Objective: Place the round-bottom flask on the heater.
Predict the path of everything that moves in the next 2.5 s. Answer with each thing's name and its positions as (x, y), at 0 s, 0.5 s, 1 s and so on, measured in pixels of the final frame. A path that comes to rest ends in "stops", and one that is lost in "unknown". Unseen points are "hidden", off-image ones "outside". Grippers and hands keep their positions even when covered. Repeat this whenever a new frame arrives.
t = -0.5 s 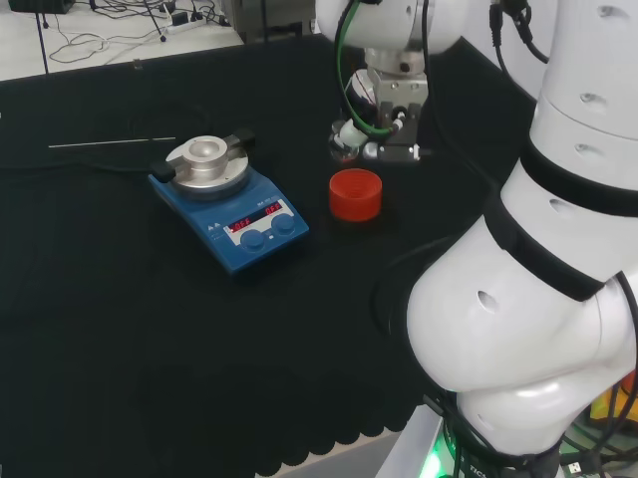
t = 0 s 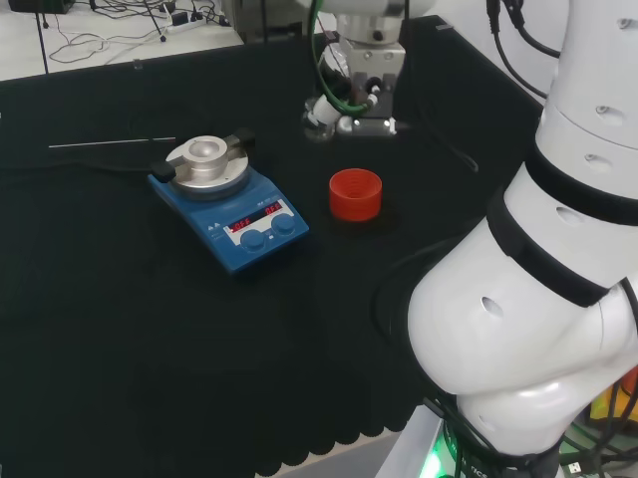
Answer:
clear glass round-bottom flask: (318, 122) (276, 111) (228, 112) (201, 124) (200, 134) (201, 139)
robot's hand: (312, 116) (270, 102) (219, 99) (183, 112) (185, 124) (189, 129)

